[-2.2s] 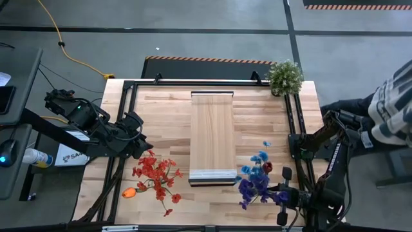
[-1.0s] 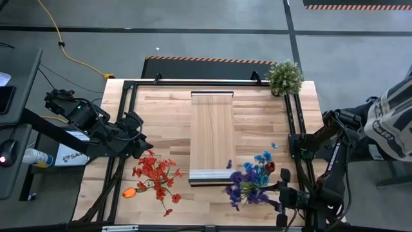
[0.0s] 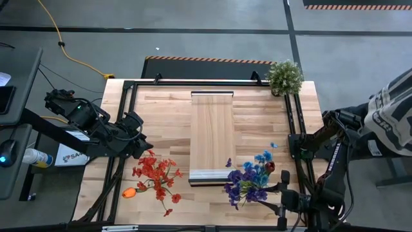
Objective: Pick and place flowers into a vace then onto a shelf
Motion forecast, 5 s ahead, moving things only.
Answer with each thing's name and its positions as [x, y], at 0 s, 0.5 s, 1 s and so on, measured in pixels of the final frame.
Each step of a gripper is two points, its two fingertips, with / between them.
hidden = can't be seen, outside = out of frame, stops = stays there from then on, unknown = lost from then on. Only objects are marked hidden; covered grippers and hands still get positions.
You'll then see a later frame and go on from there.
robot's right gripper: [256, 199]/[257, 190] [255, 199]/[257, 189] [264, 210]/[264, 198] [262, 206]/[262, 194] [260, 209]/[260, 197] [259, 212]/[259, 199] [267, 222]/[266, 211] [256, 217]/[256, 207] [257, 206]/[258, 199] [256, 195]/[257, 192] [252, 187]/[253, 186]

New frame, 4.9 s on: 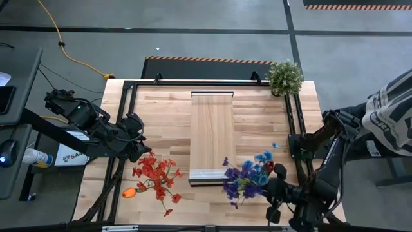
robot's left gripper: [145, 139]/[152, 150] [145, 139]/[152, 150] [146, 139]/[152, 150] [146, 139]/[152, 150] [146, 139]/[152, 150] [146, 138]/[152, 149] [146, 137]/[153, 149] [147, 137]/[153, 148] [147, 137]/[153, 148] [149, 137]/[155, 149] [163, 150]/[160, 165]
robot's right gripper: [253, 188]/[253, 187] [252, 192]/[252, 191] [251, 196]/[251, 196] [259, 199]/[259, 199] [249, 182]/[249, 182] [245, 179]/[245, 179] [246, 180]/[246, 180] [246, 183]/[246, 183] [250, 186]/[250, 186] [253, 188]/[253, 188] [256, 191]/[256, 191]

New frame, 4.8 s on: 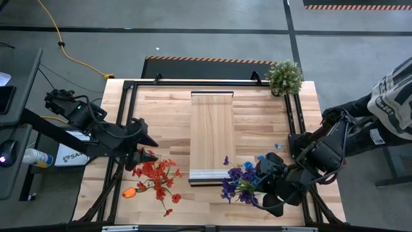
robot's left gripper: [158, 145]/[159, 159] [172, 157]/[165, 174] [193, 170]/[186, 189] [209, 171]/[205, 190] [216, 168]/[212, 186] [222, 165]/[218, 182] [230, 169]/[223, 185] [232, 169]/[224, 186] [233, 170]/[225, 187] [235, 171]/[226, 188] [241, 176]/[232, 193]

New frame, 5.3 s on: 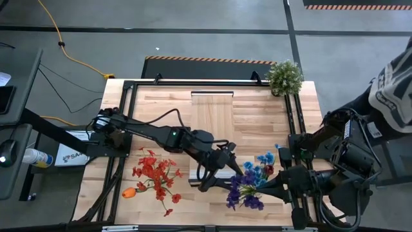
robot's left gripper: [243, 175]/[233, 192] [244, 178]/[235, 194] [246, 179]/[236, 196] [246, 181]/[236, 197] [247, 180]/[237, 197] [248, 179]/[239, 196] [250, 179]/[241, 196] [251, 177]/[243, 194] [254, 178]/[246, 195] [255, 175]/[247, 193] [258, 173]/[250, 191]

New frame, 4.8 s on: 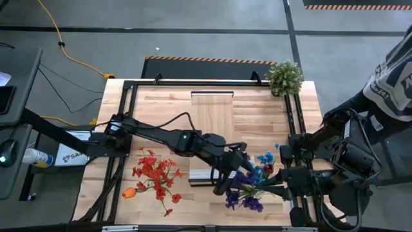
robot's left gripper: [257, 175]/[249, 193] [258, 171]/[251, 189] [253, 168]/[245, 186] [245, 162]/[238, 181] [228, 165]/[222, 184] [237, 172]/[231, 190] [244, 177]/[237, 195] [245, 179]/[238, 197] [247, 181]/[241, 198] stops

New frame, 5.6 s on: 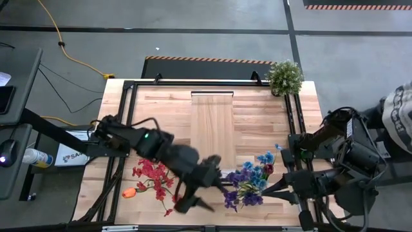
robot's left gripper: [226, 191]/[214, 211] [206, 221]/outside outside [220, 231]/outside [204, 195]/[205, 218] [191, 180]/[192, 201] [177, 166]/[180, 186] [173, 161]/[175, 181] [170, 160]/[173, 179] stops
robot's right gripper: [260, 194]/[260, 194] [262, 190]/[262, 190] [271, 202]/[271, 202] [276, 216]/[276, 216] [277, 230]/[277, 230] [280, 231]/[280, 231] [289, 224]/[289, 224] [283, 203]/[283, 203] [283, 194]/[283, 194] [293, 200]/[293, 200] [280, 204]/[280, 204]

